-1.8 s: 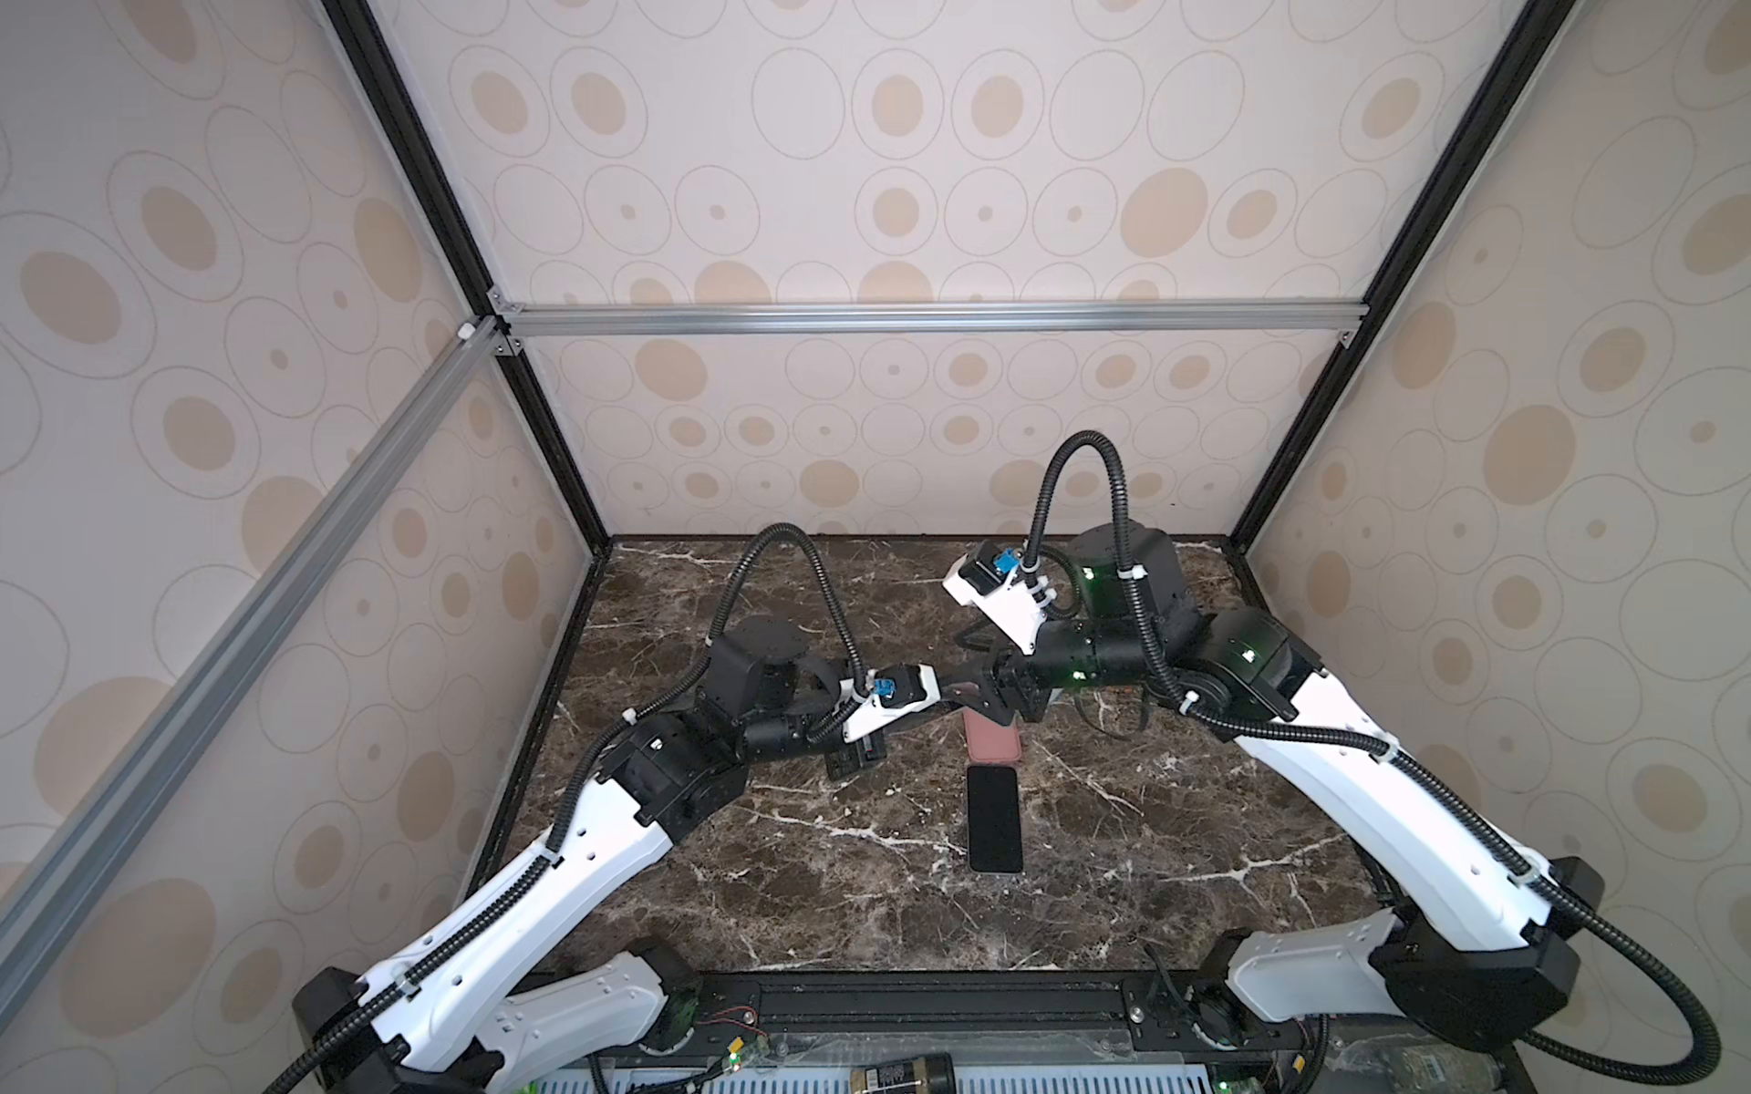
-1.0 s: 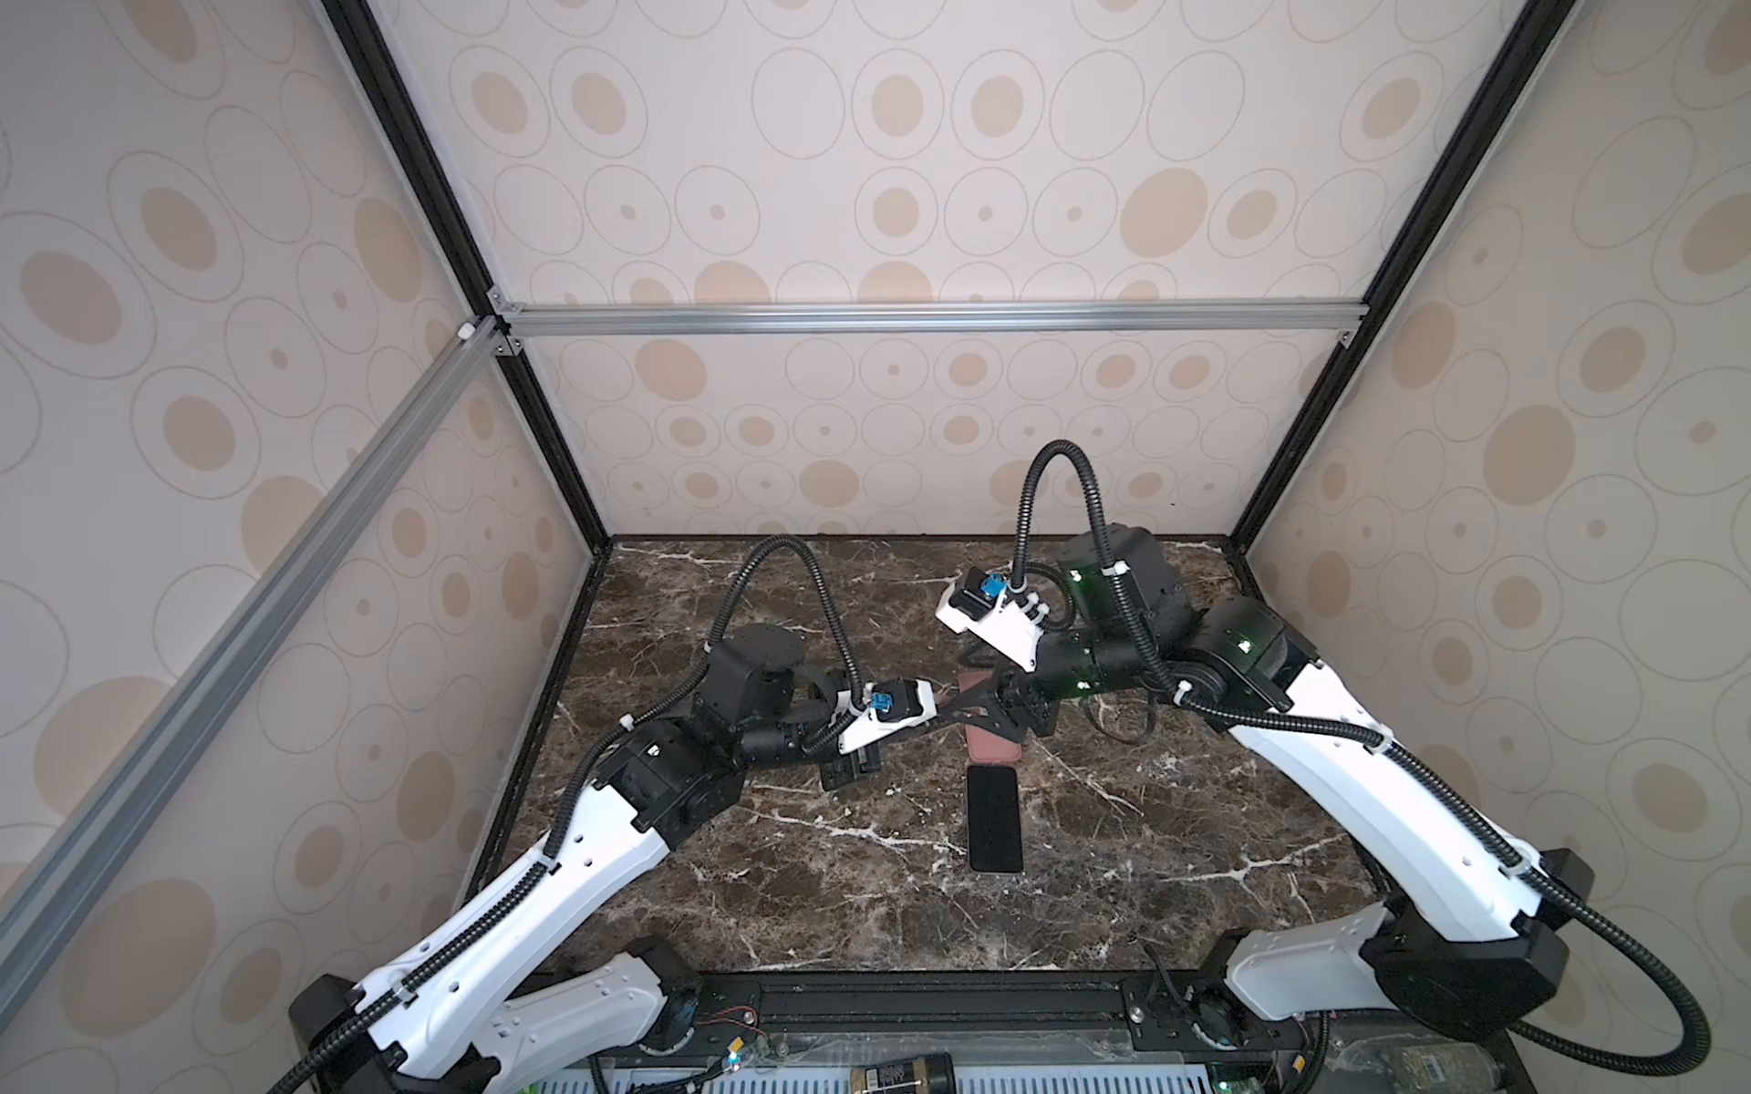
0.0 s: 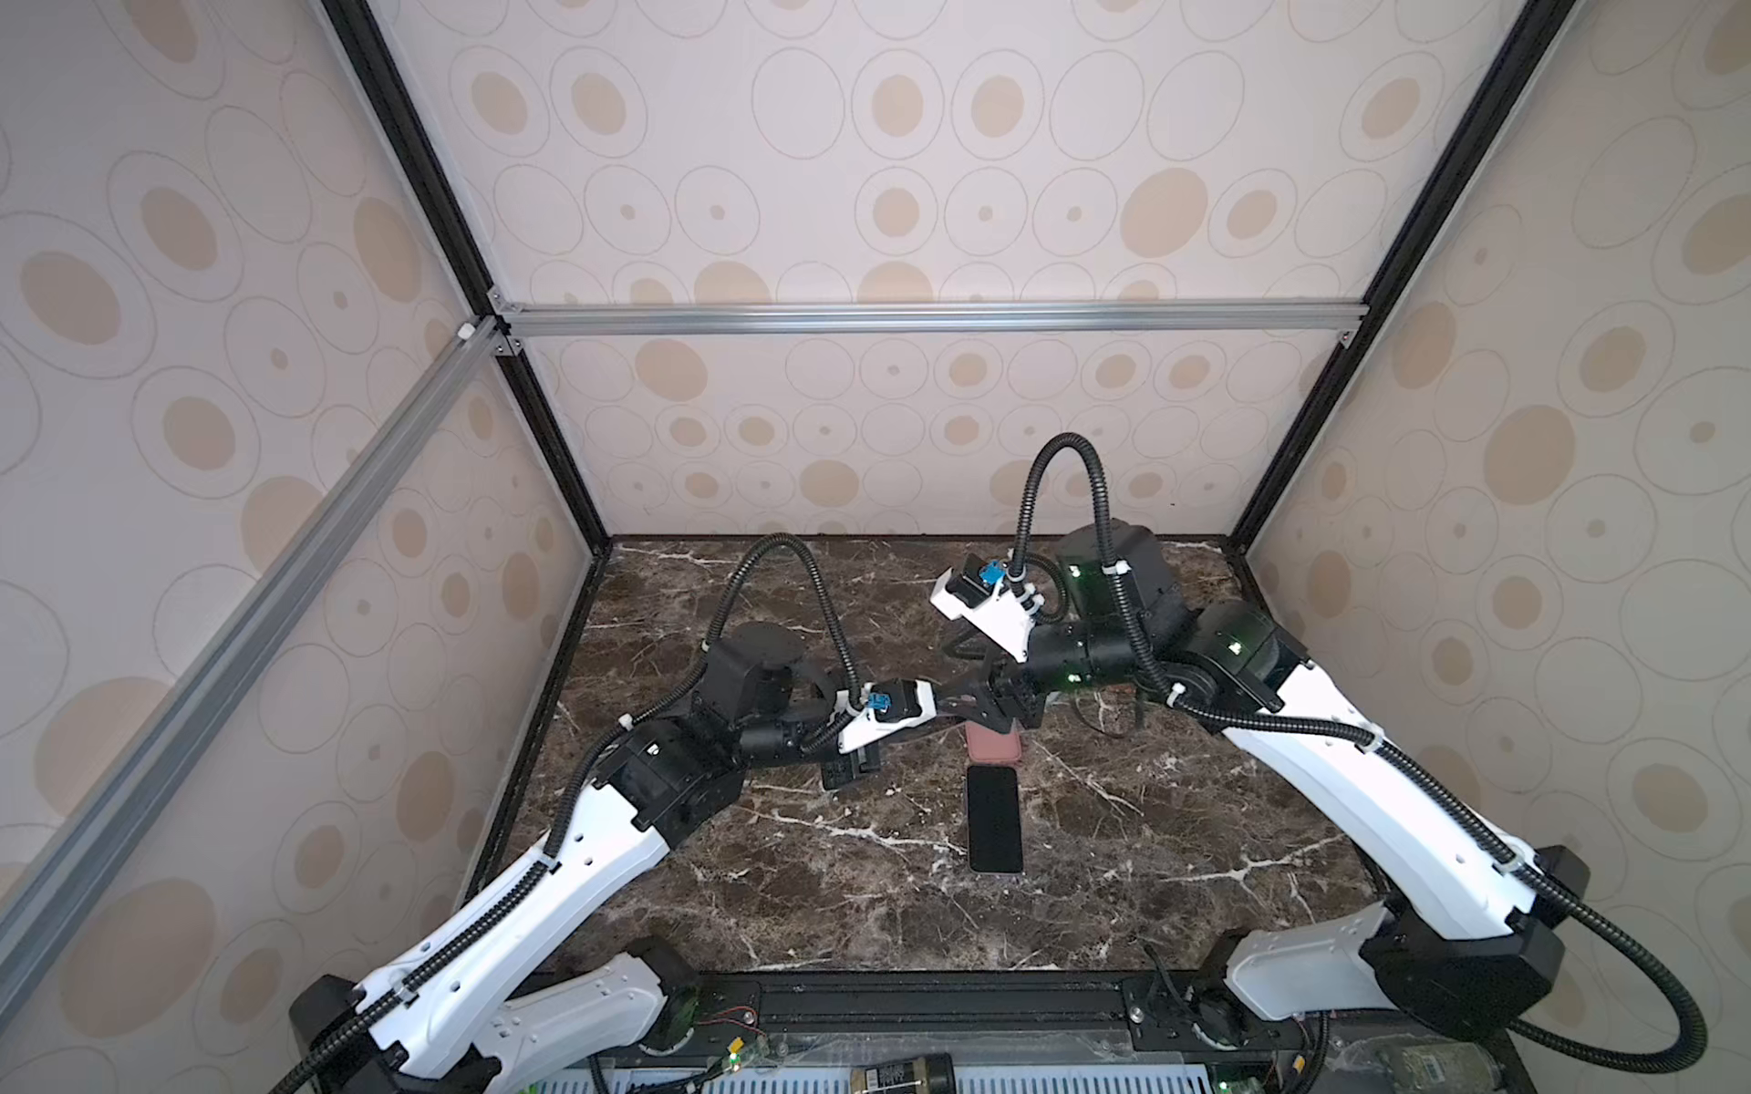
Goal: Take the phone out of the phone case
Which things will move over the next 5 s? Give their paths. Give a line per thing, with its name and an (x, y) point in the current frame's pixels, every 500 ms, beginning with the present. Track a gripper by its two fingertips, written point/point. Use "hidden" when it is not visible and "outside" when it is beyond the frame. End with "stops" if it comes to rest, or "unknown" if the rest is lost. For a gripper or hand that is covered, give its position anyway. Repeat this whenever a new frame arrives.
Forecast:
black phone with purple edge: (922, 719) (920, 721) (919, 724) (919, 727) (922, 725) (922, 727) (902, 747) (896, 769) (893, 790) (897, 806) (910, 806)
pink phone case: (925, 714) (923, 716) (922, 719) (922, 721) (935, 707) (971, 692) (1001, 705) (1009, 729) (1011, 754) (1009, 774) (1000, 782)
robot's left gripper: (925, 720)/(927, 729) (920, 727)/(921, 736) (918, 729)/(919, 738) (916, 729)/(918, 737) (923, 721)/(924, 730) (935, 717)/(937, 726) (905, 728)/(910, 733) (874, 724)/(881, 725) (883, 750)/(889, 750) (894, 792)/(901, 792) (908, 781)/(913, 780)
robot's right gripper: (928, 700)/(943, 653) (937, 705)/(952, 662) (932, 712)/(942, 681) (932, 717)/(939, 695) (948, 686)/(951, 681) (1005, 655)/(1009, 652) (1040, 679)/(1046, 678) (1060, 690)/(1067, 689) (1055, 728)/(1061, 728) (1046, 751)/(1052, 751) (1038, 757)/(1043, 757)

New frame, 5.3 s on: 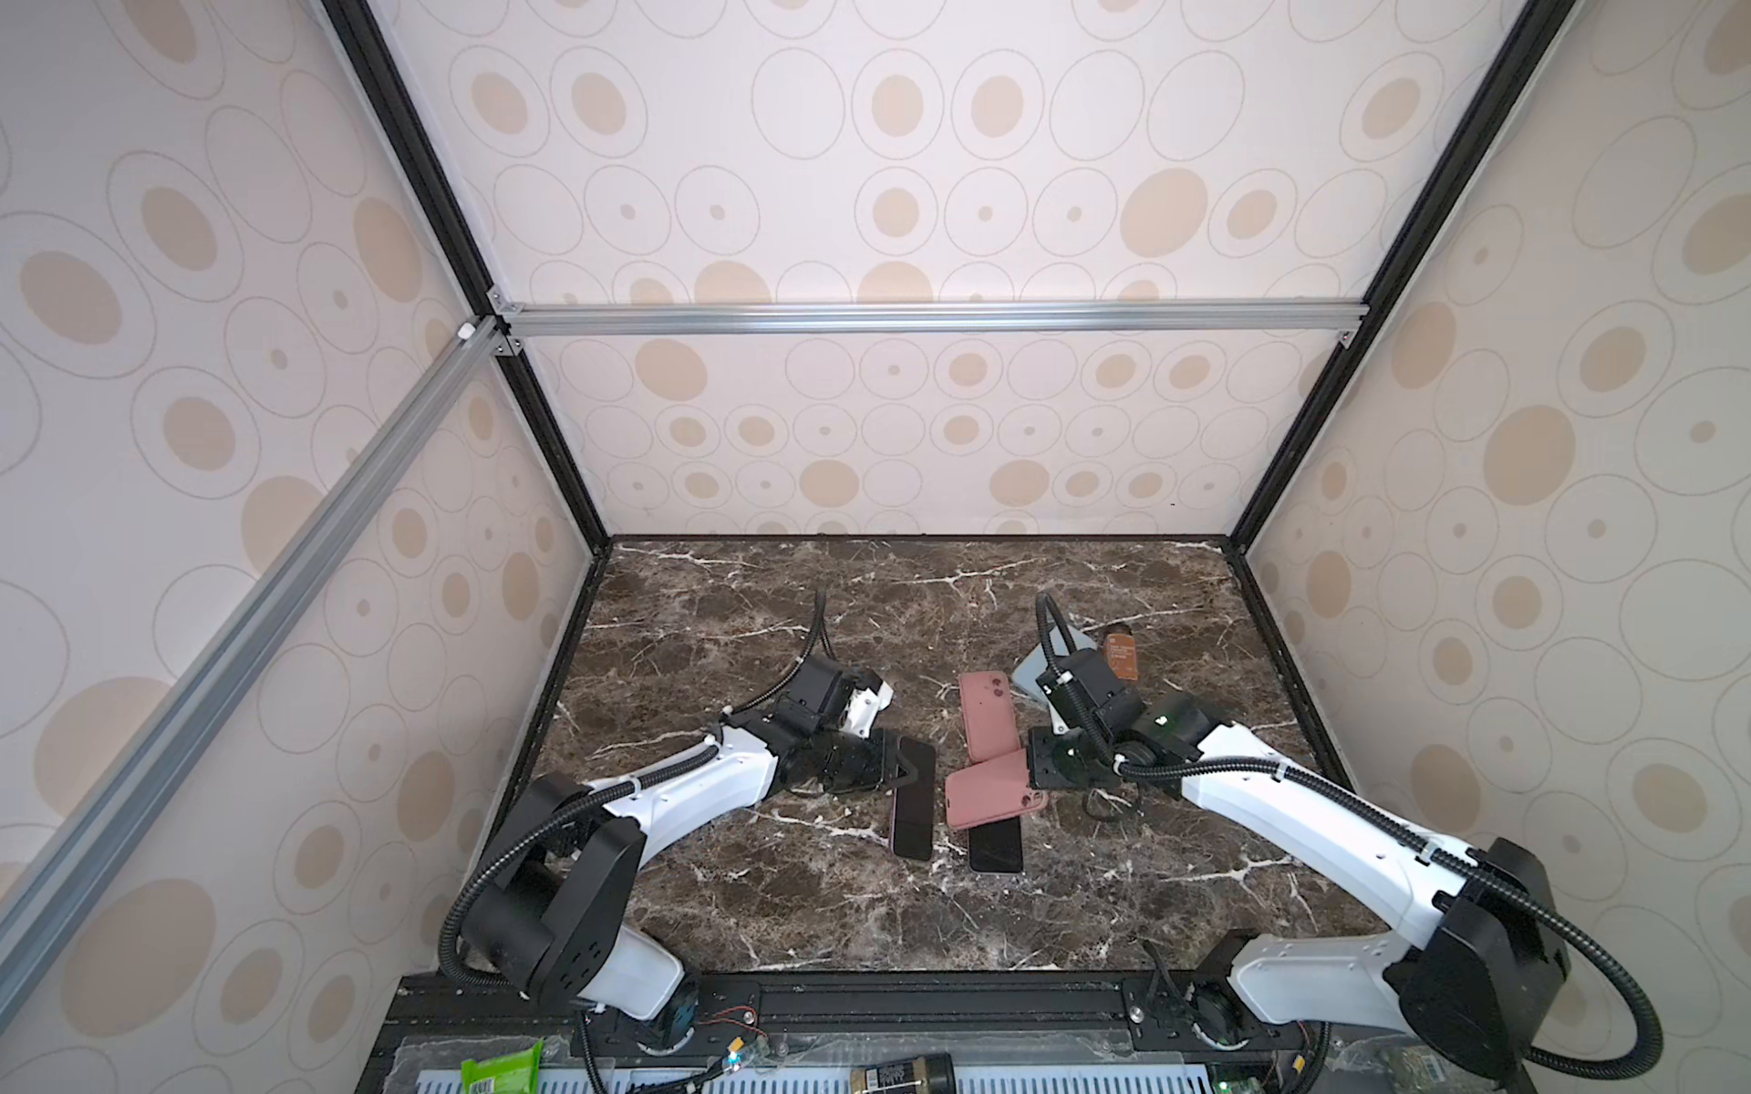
pink phone case: (996, 788) (993, 798) (993, 799) (992, 800) (990, 803) (991, 803) (990, 788) (987, 744) (993, 750) (989, 771) (992, 769)
robot's left gripper: (908, 777)/(913, 776) (909, 787)/(914, 786) (907, 796)/(911, 795) (911, 792)/(916, 790) (903, 789)/(920, 782) (887, 797)/(915, 784) (868, 800)/(904, 787) (853, 693)/(898, 695) (908, 668)/(950, 698) (962, 716)/(987, 745) (967, 730)/(980, 746)
robot's right gripper: (1034, 766)/(1039, 767) (1031, 775)/(1036, 775) (1031, 776)/(1037, 776) (1030, 779)/(1035, 780) (1030, 782)/(1035, 782) (1033, 783)/(1038, 783) (1034, 775)/(1038, 775) (1043, 711)/(1047, 710) (1042, 702)/(1045, 700) (1025, 716)/(1026, 714) (1029, 712)/(1031, 710)

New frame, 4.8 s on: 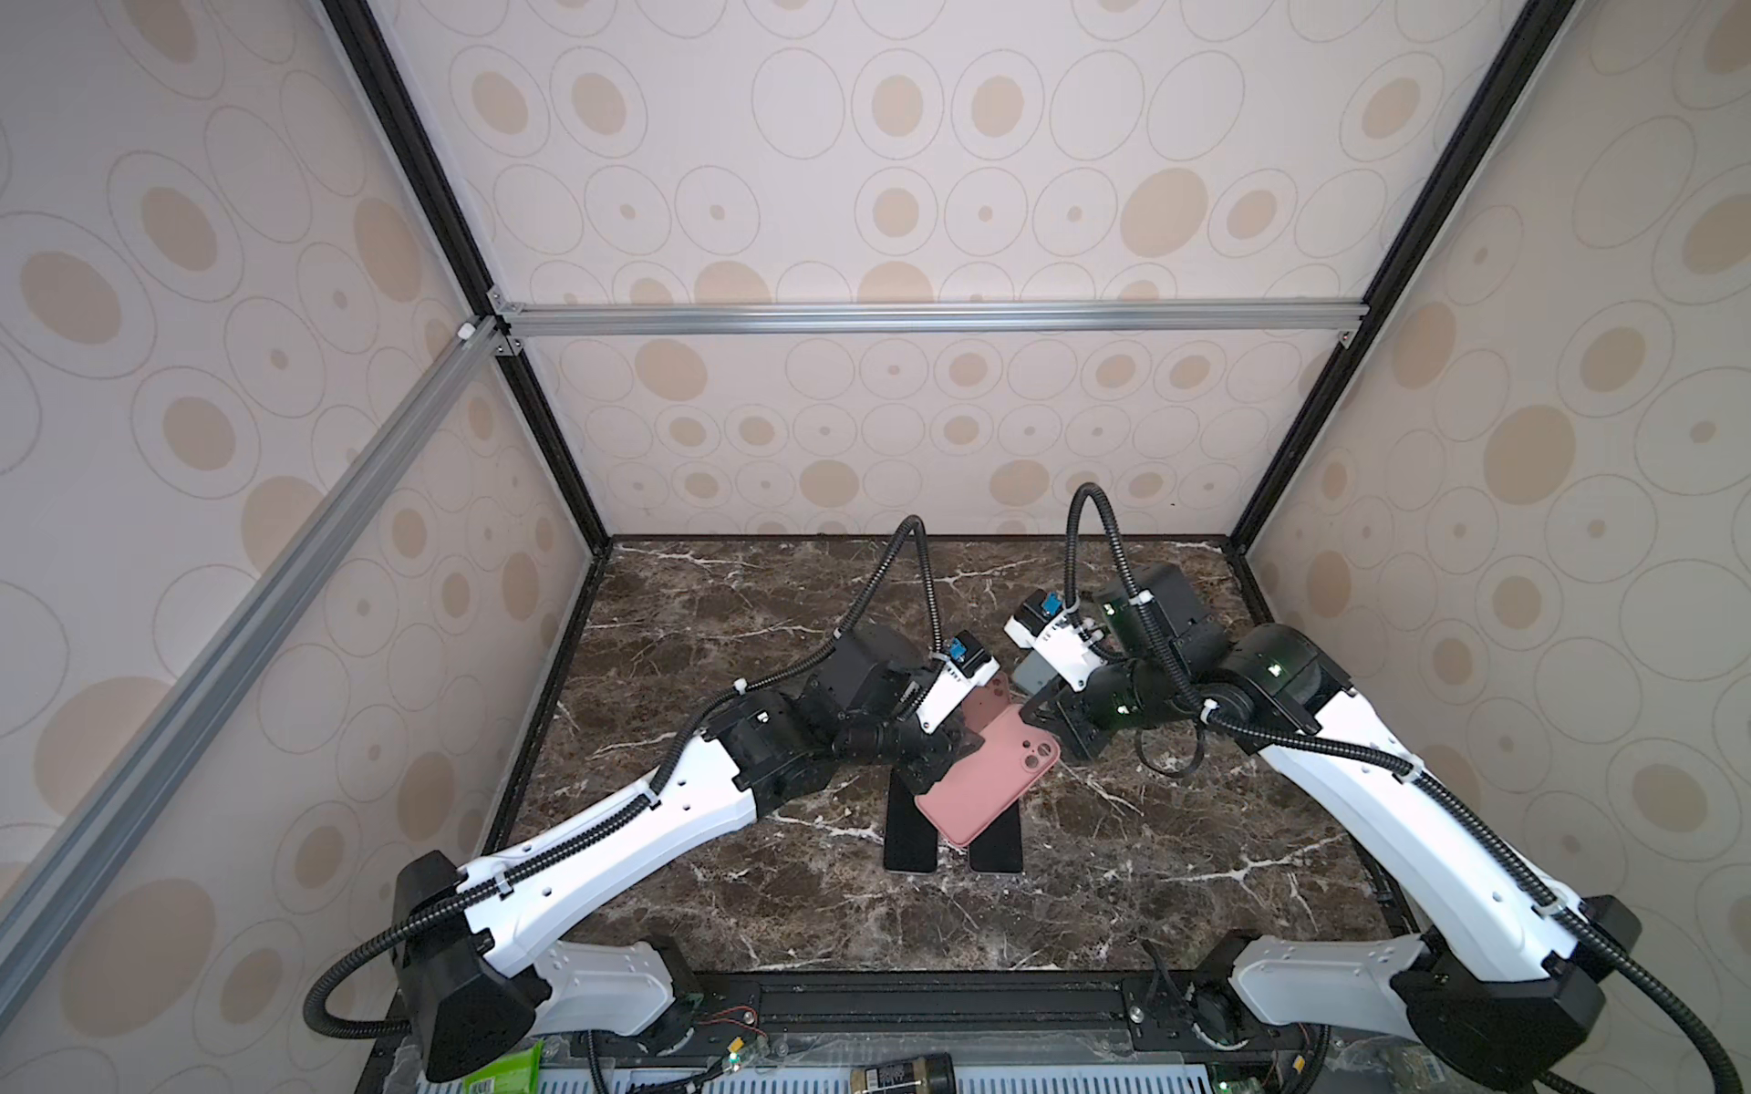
pink phone case: (988, 774) (996, 765) (989, 753) (953, 716) (925, 710) stops
robot's left gripper: (964, 725)/(981, 745) (971, 737)/(976, 743) (966, 725)/(968, 728) (926, 694)/(929, 695) (892, 698)/(896, 698) (890, 703)/(893, 703) (891, 698)/(893, 698) (882, 704)/(900, 701) (878, 667)/(920, 663) (912, 669)/(976, 680) (924, 657)/(983, 669)
robot's right gripper: (1025, 715)/(1027, 714) (1032, 707)/(1034, 706) (1021, 711)/(1049, 689) (1001, 691)/(1051, 687) (966, 696)/(1011, 704) (956, 703)/(1000, 712) (954, 709)/(997, 716) (954, 708)/(998, 716) (1022, 671)/(1071, 689) (1025, 653)/(1084, 682) (1023, 655)/(1079, 682)

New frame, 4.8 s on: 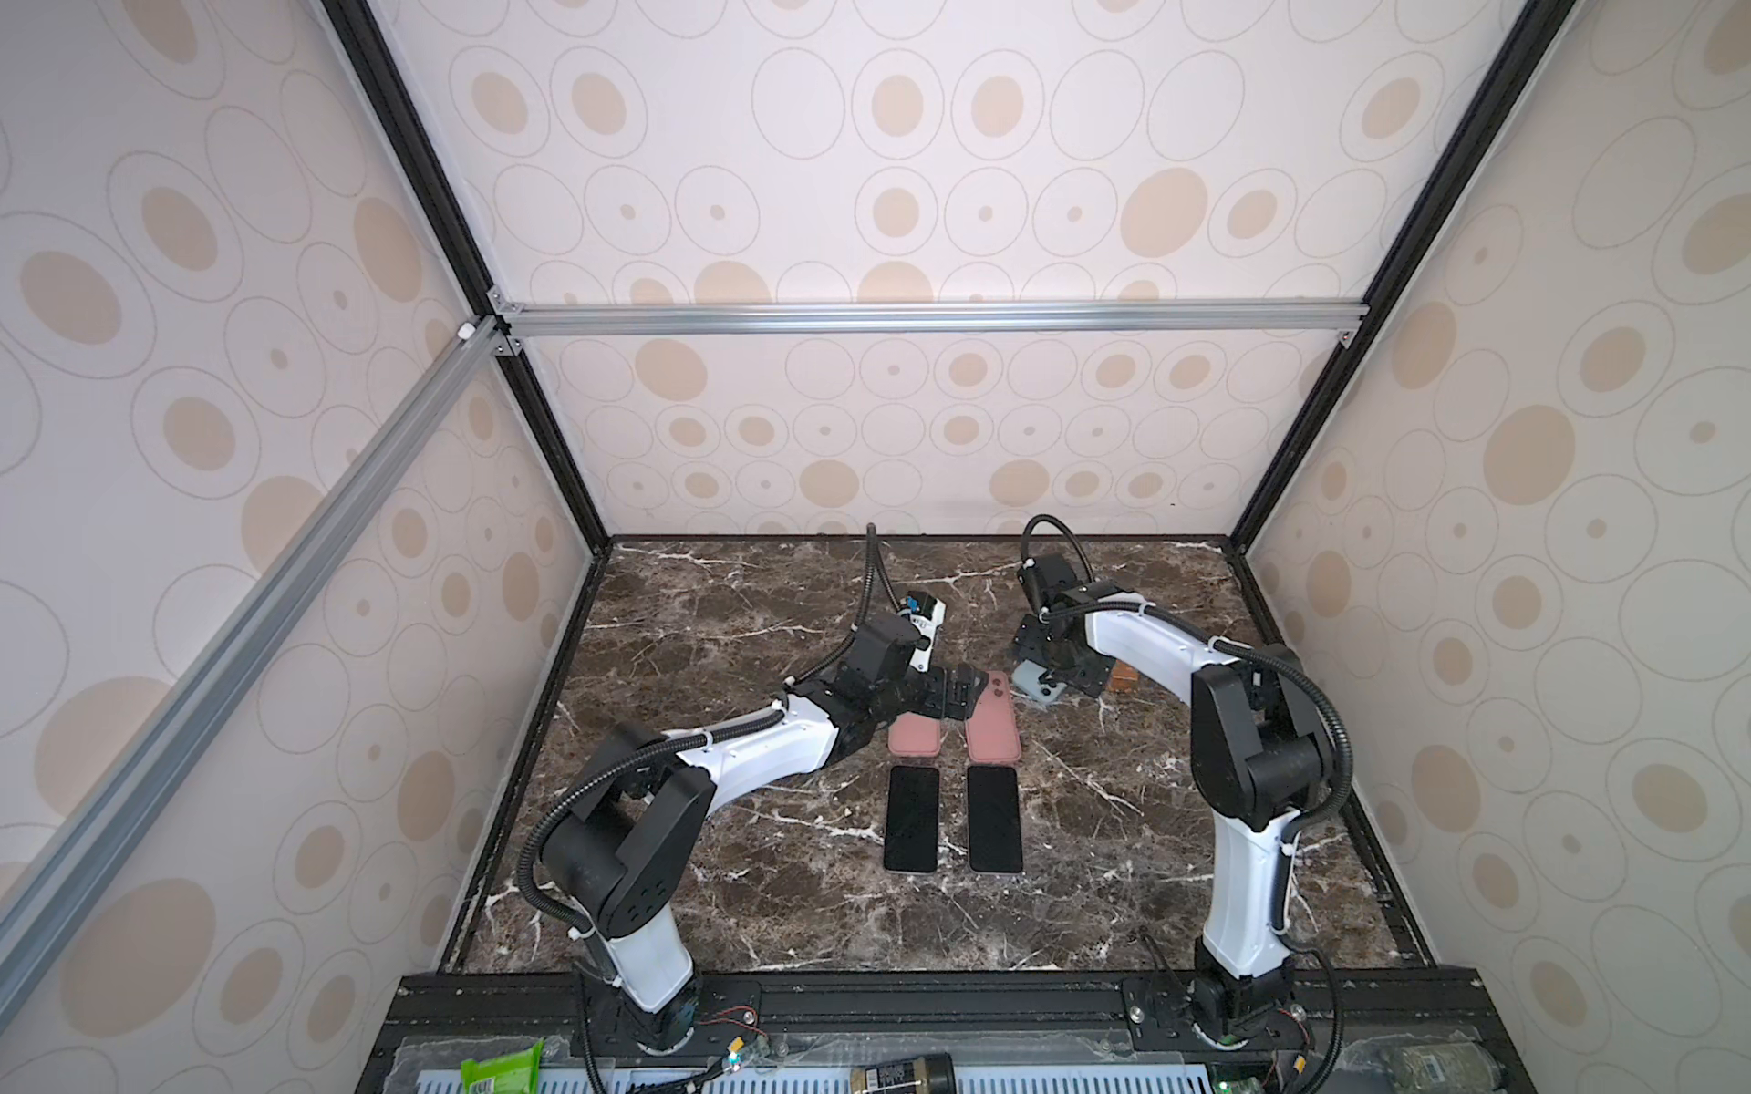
phone in light blue case: (1051, 665) (1049, 666) (1048, 667) (1054, 680) (1062, 702) (1065, 723) stops
robot's left gripper: (924, 664)/(984, 676) (927, 652)/(984, 663) (928, 653)/(985, 665) (927, 654)/(984, 664) (958, 644)/(1011, 641) (1010, 685)/(1052, 676) (1041, 703)/(1075, 694) (1035, 686)/(1071, 679) (975, 654)/(1016, 646) stops
robot's right gripper: (1026, 655)/(1083, 682) (1018, 656)/(1074, 682) (1019, 663)/(1070, 685) (1023, 668)/(1068, 688) (1039, 708)/(1084, 728) (1042, 732)/(1083, 751) (1044, 720)/(1083, 737) (1059, 723)/(1106, 741) (1042, 725)/(1107, 734) (1032, 741)/(1096, 744) (1037, 743)/(1090, 747)

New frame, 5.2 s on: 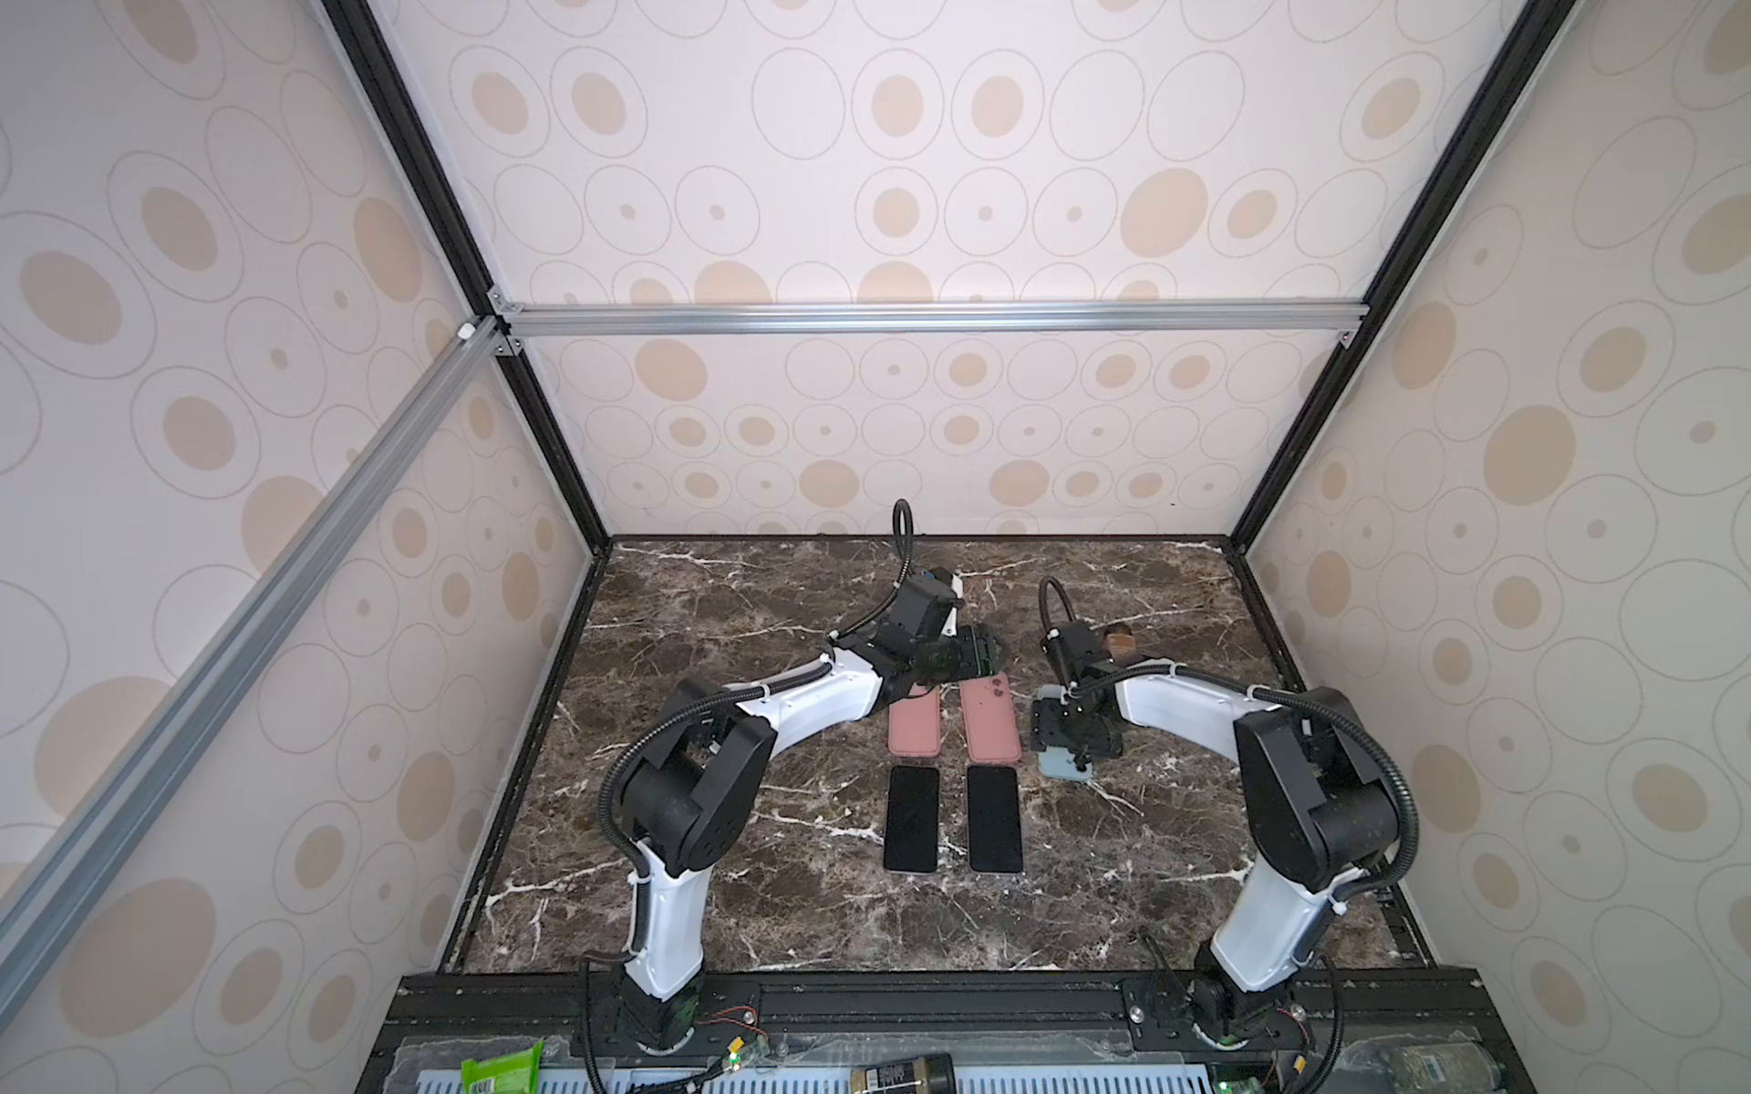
phone in light blue case: (1061, 730) (1065, 728) (1067, 727) (1068, 726) (1069, 725) (1078, 711) (1053, 627) (988, 625) (952, 657) stops
robot's left gripper: (970, 657)/(1009, 648) (1008, 694)/(1043, 684) (1042, 701)/(1072, 692) (1055, 706)/(1071, 701) (1063, 705)/(1070, 703) (1077, 700)/(1084, 698) (1071, 588)/(1079, 590) (977, 623)/(985, 631) (960, 647)/(965, 657) (970, 666)/(973, 677) (982, 664)/(983, 673)
robot's right gripper: (1038, 743)/(1089, 748) (1045, 731)/(1086, 749) (1043, 731)/(1083, 749) (1043, 731)/(1083, 749) (1044, 730)/(1084, 749) (1067, 714)/(1126, 733) (1121, 686)/(1185, 709) (1106, 639)/(1146, 678) (1036, 616)/(1057, 657) (1000, 619)/(1014, 656) (991, 632)/(998, 658)

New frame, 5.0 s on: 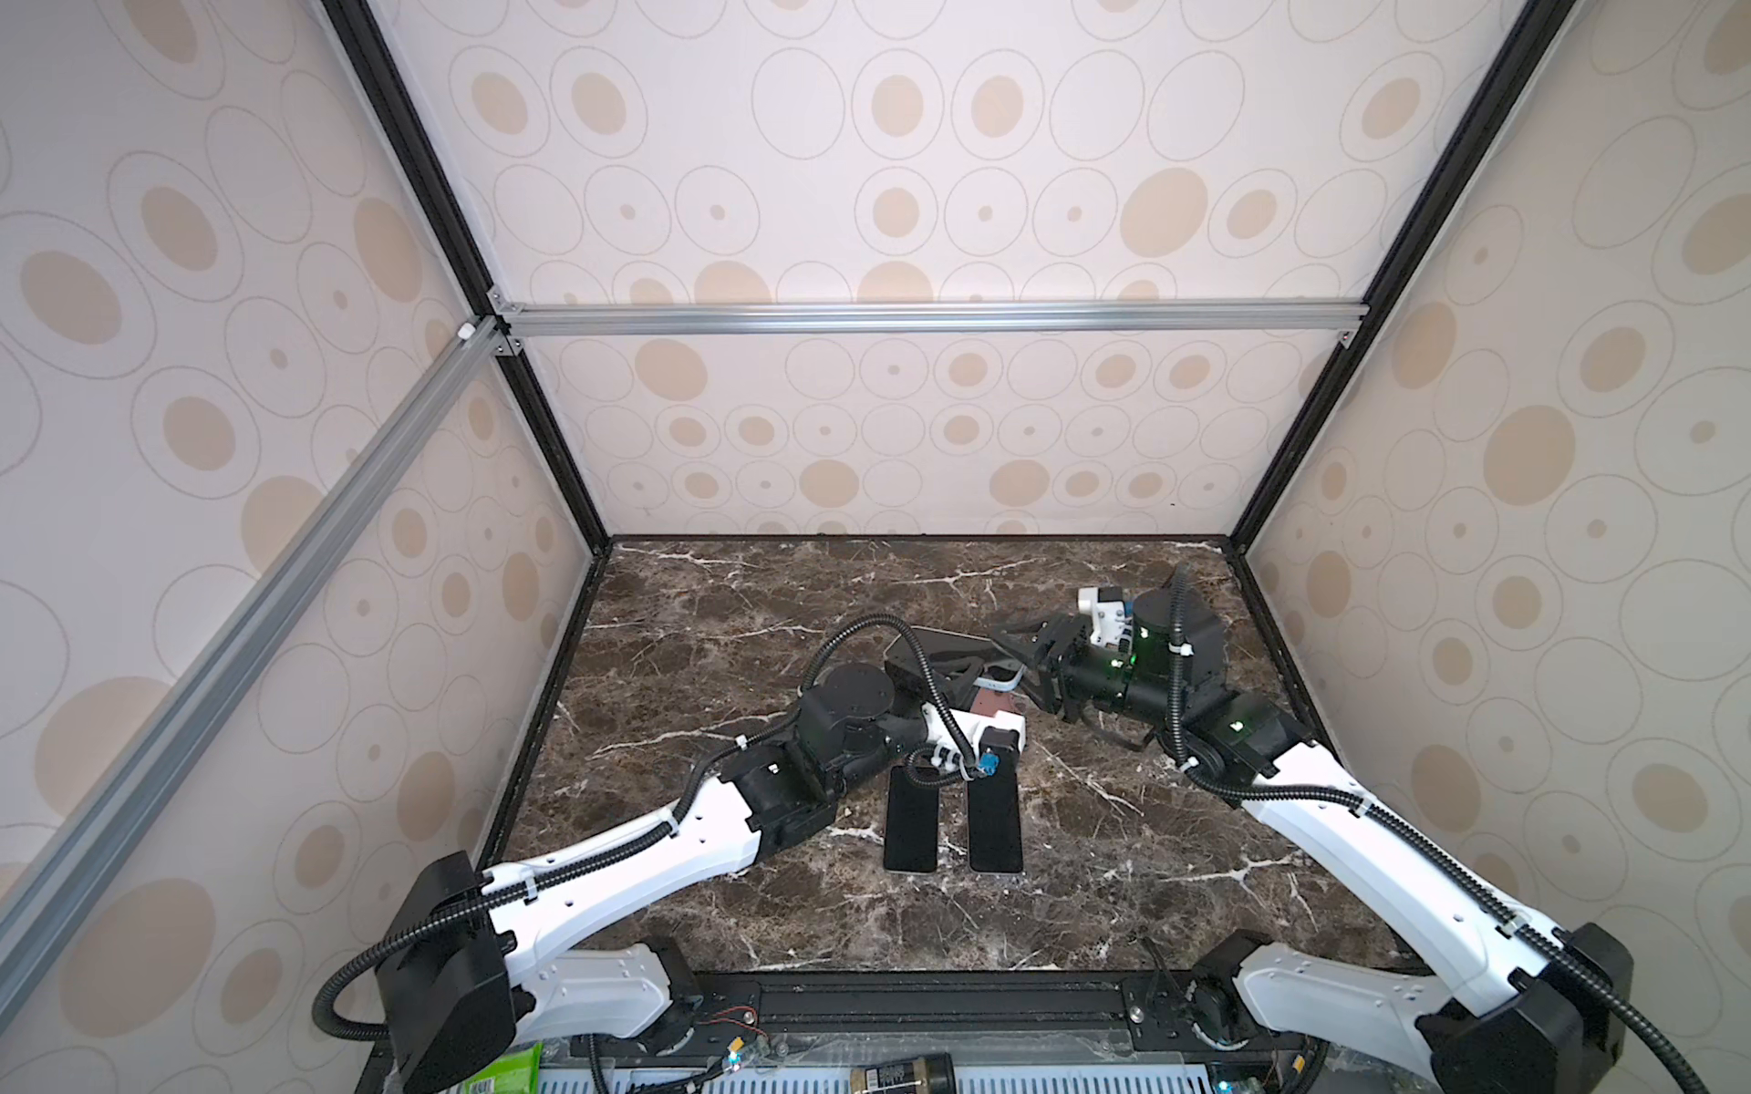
phone in light blue case: (952, 656) (955, 651) (978, 653) (1011, 639) (1005, 599) (993, 585) (980, 574) (977, 573) (967, 564) (951, 593) (966, 648)
robot's left gripper: (982, 665)/(983, 674) (981, 662)/(982, 670) (955, 625)/(990, 698) (914, 621)/(991, 669) (914, 611)/(964, 616) (944, 596)/(962, 595) (957, 570)/(965, 570) (965, 566)/(967, 566) (955, 557)/(959, 558) (943, 588)/(948, 593) (957, 634)/(958, 640)
robot's right gripper: (991, 632)/(998, 658) (991, 642)/(993, 653) (1015, 641)/(1015, 647) (1051, 626)/(1053, 631) (1050, 593)/(1051, 596) (1039, 574)/(1038, 576) (1028, 574)/(1026, 576) (1028, 577)/(1025, 579) (1079, 601)/(1089, 612) (1016, 620)/(1053, 598) (978, 687)/(993, 652)

